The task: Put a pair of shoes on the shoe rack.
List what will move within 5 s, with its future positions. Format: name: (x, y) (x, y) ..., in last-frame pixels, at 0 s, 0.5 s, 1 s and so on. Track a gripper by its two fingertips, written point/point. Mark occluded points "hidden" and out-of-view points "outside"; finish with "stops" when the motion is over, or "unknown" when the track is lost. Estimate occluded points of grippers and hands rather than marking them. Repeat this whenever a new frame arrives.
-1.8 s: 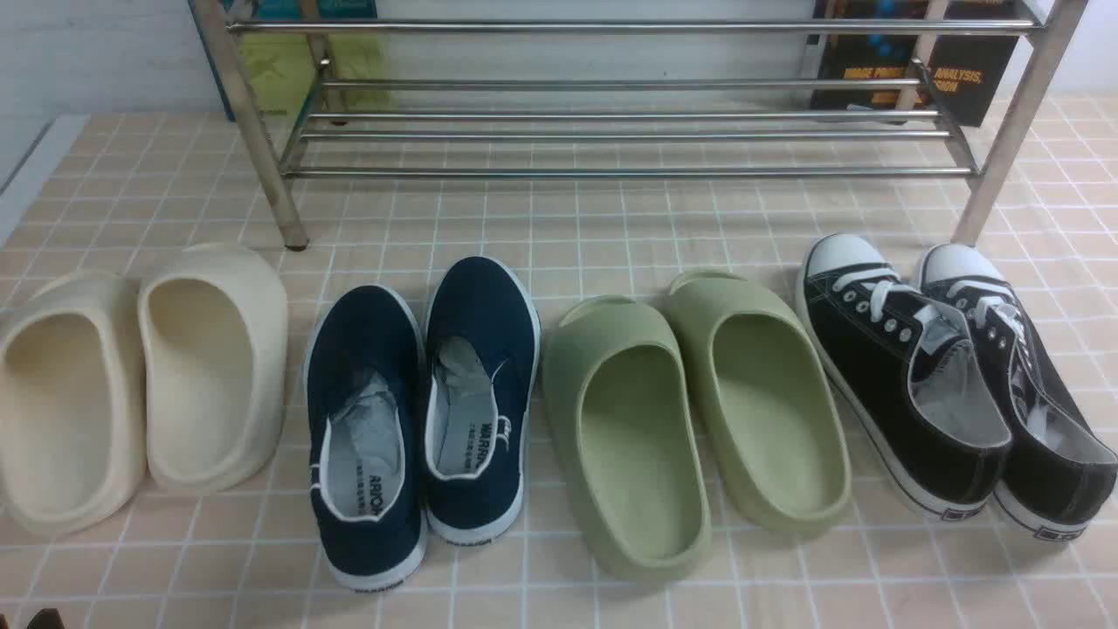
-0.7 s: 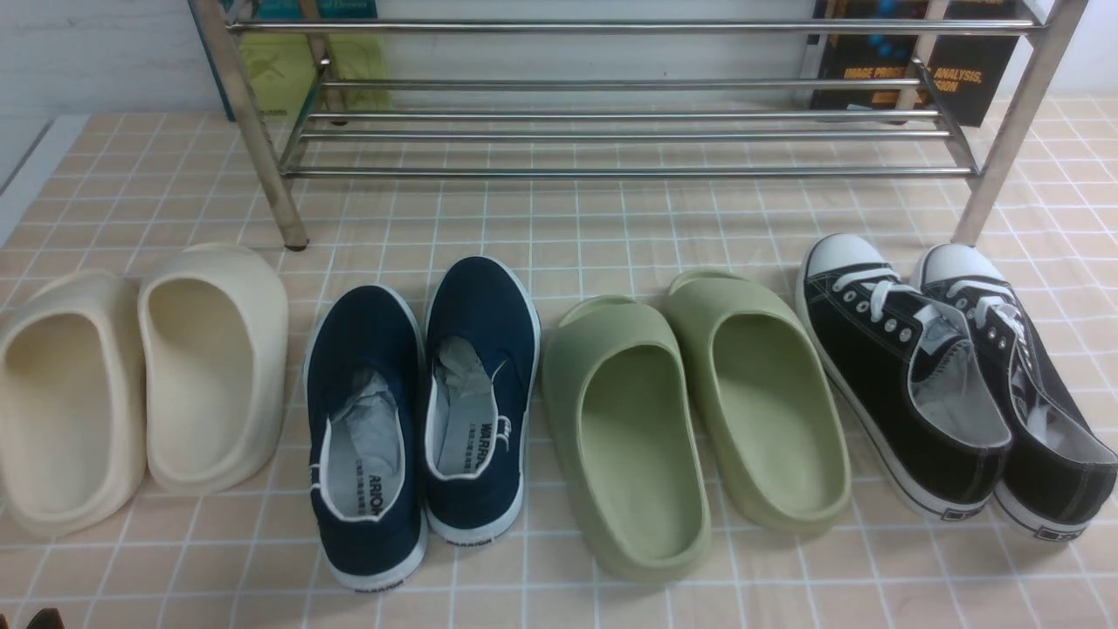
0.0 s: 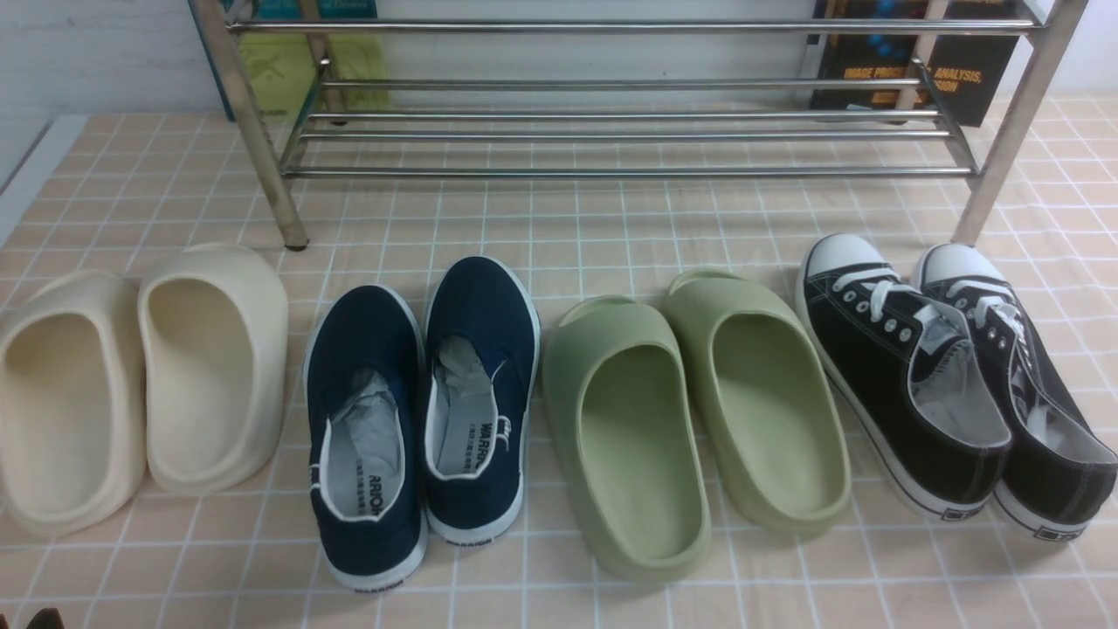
navy canvas shoe: (367, 435) (367, 435) (367, 435) (367, 435) (367, 435) (367, 435) (367, 435) (378, 359) (392, 264) (416, 155) (426, 142)
robot's left gripper: outside/(38, 625) outside/(20, 623) (70, 596)/(63, 564) outside outside (278, 438)/(327, 446) (334, 483)/(397, 486) (343, 442)/(348, 443) (363, 268)/(368, 267) (421, 162)/(427, 161) (416, 139)/(455, 134)

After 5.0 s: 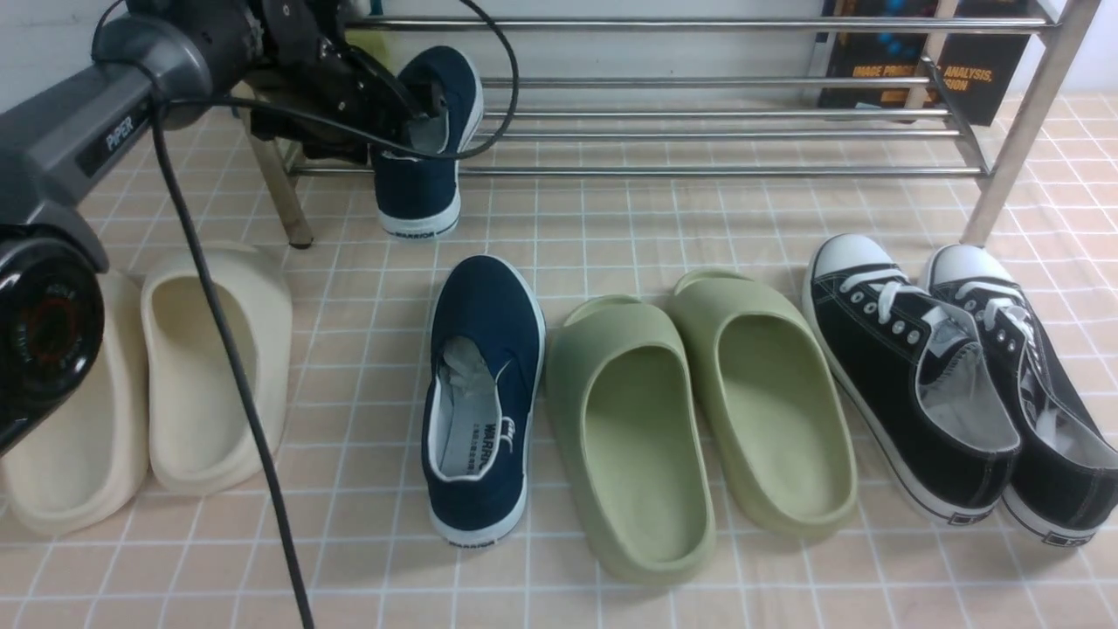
navy canvas shoe: (426, 142) (428, 142) (429, 143) (431, 142) (431, 140) (431, 140) (428, 122) (425, 111) stops
robot's left gripper: (416, 139)/(455, 134) (296, 111)/(318, 113) (407, 255)/(409, 255) (433, 188)/(435, 188) (399, 139)/(402, 139) (496, 275)/(500, 276) (438, 177)/(442, 177) (432, 143)/(437, 143) (312, 262)/(321, 264) (409, 401)/(440, 408) (449, 447)/(496, 454)

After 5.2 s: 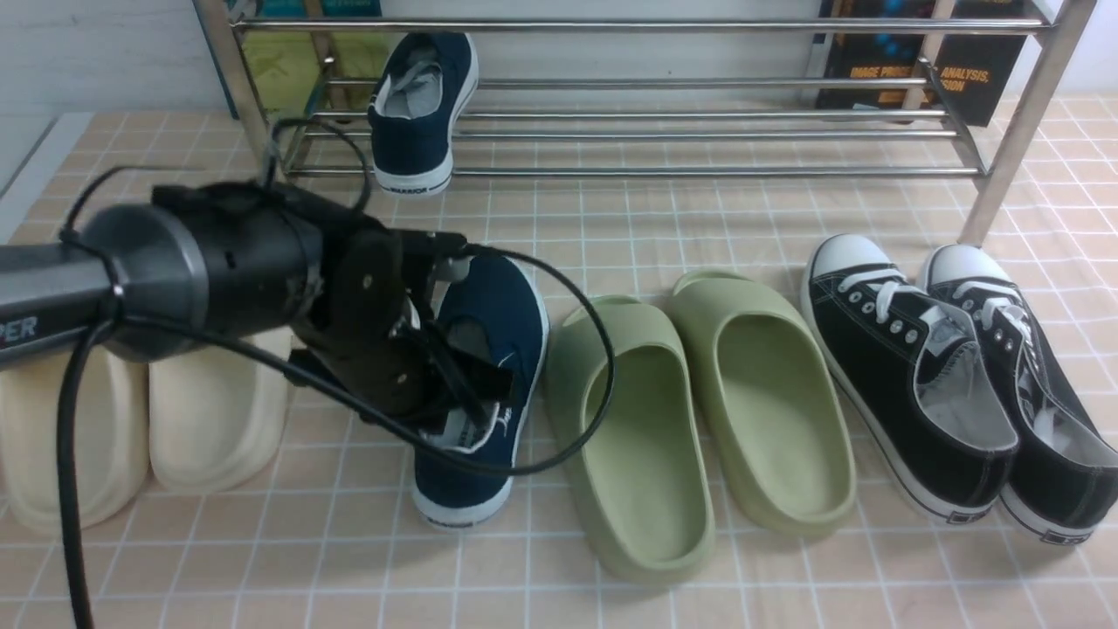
navy canvas shoe: (480, 390) (525, 204) (536, 122) (535, 136) (535, 136) (536, 131) (536, 118) stops
robot's left gripper: (476, 420)/(481, 421) (503, 218)/(507, 218) (549, 123)/(553, 123) (541, 99)/(572, 93) (489, 111)/(500, 112) (573, 228)/(573, 228) (582, 154)/(582, 154) outside outside outside outside

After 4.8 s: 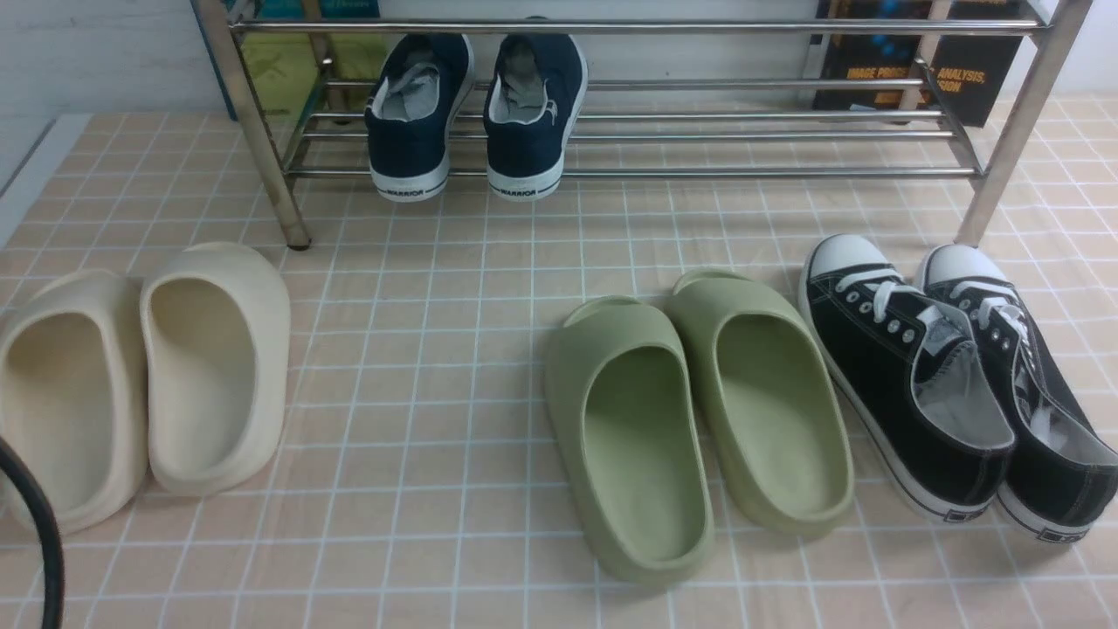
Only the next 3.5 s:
robot's left gripper: outside outside outside/(2, 596) (5, 627)/(9, 627) stops

